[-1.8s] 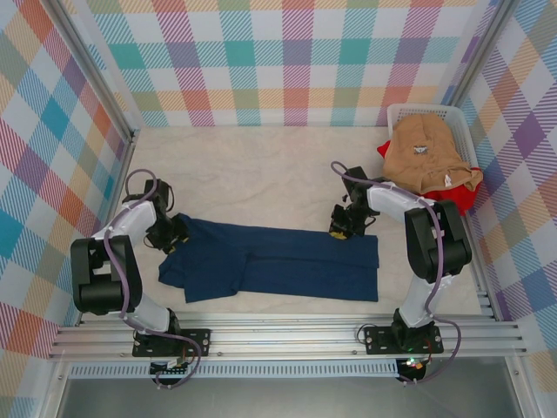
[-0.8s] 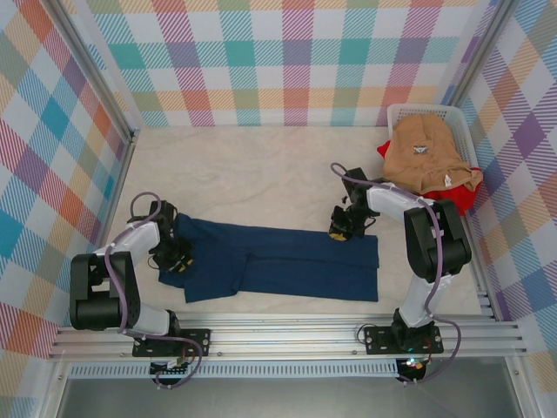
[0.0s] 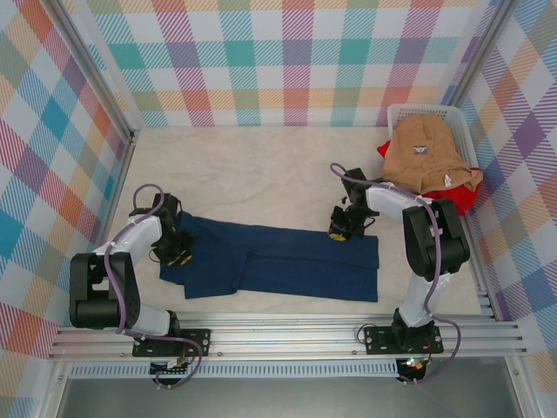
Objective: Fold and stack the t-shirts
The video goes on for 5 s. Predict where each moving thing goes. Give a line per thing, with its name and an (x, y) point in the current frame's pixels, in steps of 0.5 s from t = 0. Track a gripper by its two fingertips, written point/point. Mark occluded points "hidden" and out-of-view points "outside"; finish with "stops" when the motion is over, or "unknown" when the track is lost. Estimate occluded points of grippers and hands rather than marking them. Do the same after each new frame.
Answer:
navy blue t-shirt: (263, 260) (263, 260) (263, 260) (263, 260) (263, 260) (264, 260) (265, 259) (266, 259) (267, 258) (269, 248) (275, 224)
robot's left gripper: (186, 260)/(187, 259) (188, 259)/(191, 257) (188, 260)/(193, 257) (182, 270)/(190, 265) (187, 266)/(190, 265) (187, 262)/(187, 262) (181, 246)/(181, 246) (172, 244)/(179, 241) (197, 259)/(200, 257) (197, 231)/(199, 229) (246, 159)/(248, 156)
robot's right gripper: (332, 236)/(335, 237) (332, 236)/(335, 237) (332, 236)/(334, 237) (332, 236)/(334, 237) (332, 236)/(334, 237) (332, 236)/(334, 237) (332, 236)/(334, 237) (333, 237)/(334, 238) (334, 236)/(336, 237) (340, 245)/(342, 246) (316, 263)/(319, 264)

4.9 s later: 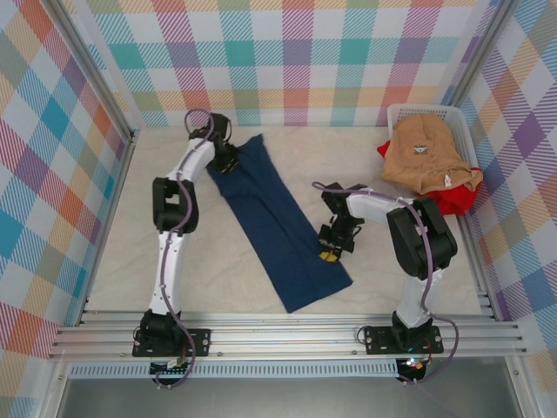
navy blue t-shirt: (275, 225) (274, 222) (272, 220) (271, 218) (271, 218) (271, 218) (270, 217) (270, 218) (269, 222) (272, 202) (272, 196)
robot's left gripper: (232, 167)/(235, 165) (265, 152)/(267, 148) (245, 148)/(254, 139) (221, 281)/(233, 273) (232, 295)/(244, 286) (235, 300)/(243, 295) (238, 297)/(240, 296) (238, 292)/(238, 292) (229, 293)/(229, 293) (234, 258)/(234, 258) (241, 201)/(241, 201)
robot's right gripper: (325, 259)/(327, 260) (286, 265)/(289, 266) (297, 241)/(303, 247) (305, 276)/(315, 283) (304, 290)/(313, 296) (293, 293)/(304, 299) (294, 294)/(304, 299) (292, 300)/(293, 300) (293, 305)/(293, 305) (293, 259)/(293, 259) (294, 206)/(295, 206)

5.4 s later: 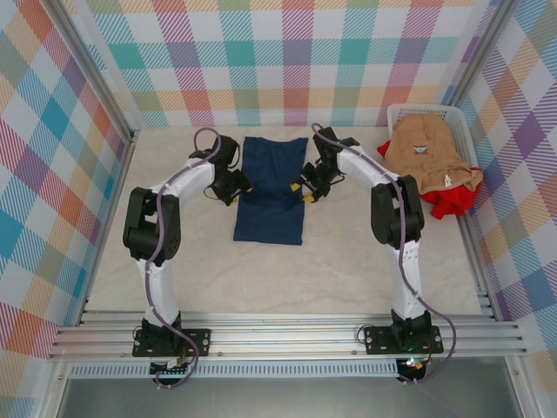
navy blue t-shirt: (272, 192) (272, 192) (272, 192) (272, 192) (272, 191) (273, 190) (275, 188) (275, 193) (273, 209) (272, 216) (272, 211)
robot's left gripper: (236, 199)/(247, 190) (247, 208)/(249, 206) (242, 195)/(249, 188) (232, 224)/(245, 215) (241, 241)/(244, 239) (253, 234)/(254, 234) (253, 235)/(253, 235) (251, 239)/(251, 238) (251, 282)/(251, 282) (247, 230)/(248, 230) (239, 186)/(241, 184)
robot's right gripper: (294, 190)/(303, 198) (296, 202)/(296, 202) (297, 197)/(300, 199) (298, 219)/(309, 228) (291, 237)/(302, 246) (294, 237)/(303, 243) (302, 233)/(310, 238) (305, 236)/(305, 236) (315, 266)/(315, 266) (307, 210)/(307, 210) (294, 171)/(294, 171)

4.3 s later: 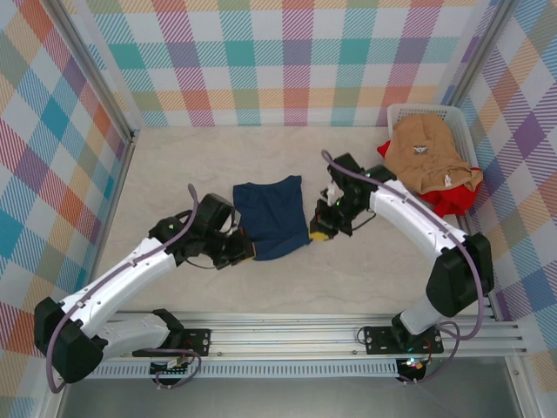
navy blue t-shirt: (272, 219) (272, 213) (272, 207) (272, 204) (255, 198) (211, 184) (177, 168) (170, 165) (172, 166) (174, 167) (162, 167)
robot's left gripper: (252, 255)/(252, 255) (240, 199)/(240, 199) (230, 193)/(242, 181) (267, 217)/(275, 208) (268, 222)/(273, 211) (202, 202)/(207, 193) (165, 186)/(169, 178) (164, 180)/(170, 169) (181, 172)/(188, 162) (190, 181)/(197, 174) (170, 182)/(176, 174)
robot's right gripper: (312, 236)/(312, 236) (298, 182)/(298, 182) (292, 167)/(303, 175) (305, 192)/(308, 195) (310, 196)/(314, 199) (322, 201)/(326, 205) (329, 212)/(333, 217) (330, 216)/(334, 221) stops

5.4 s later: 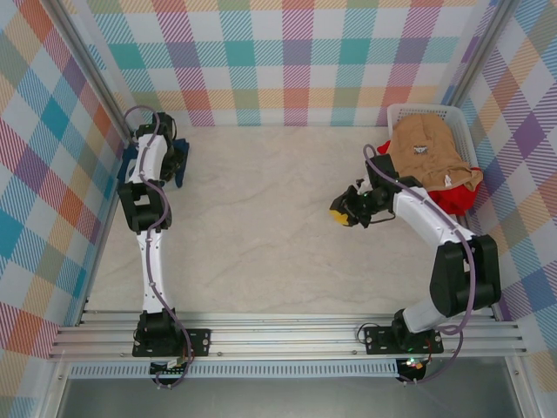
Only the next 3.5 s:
robot's left gripper: (170, 177)/(177, 170) (178, 176)/(184, 169) (179, 177)/(185, 171) (177, 177)/(197, 159) (182, 164)/(212, 149) (160, 228)/(190, 222) (168, 215)/(198, 210) (168, 210)/(198, 204)
robot's right gripper: (331, 213)/(335, 217) (329, 211)/(333, 215) (328, 209)/(332, 214) (327, 202)/(333, 209) (367, 168)/(395, 184) (377, 206)/(407, 210) (374, 208)/(403, 211) (374, 201)/(403, 204)

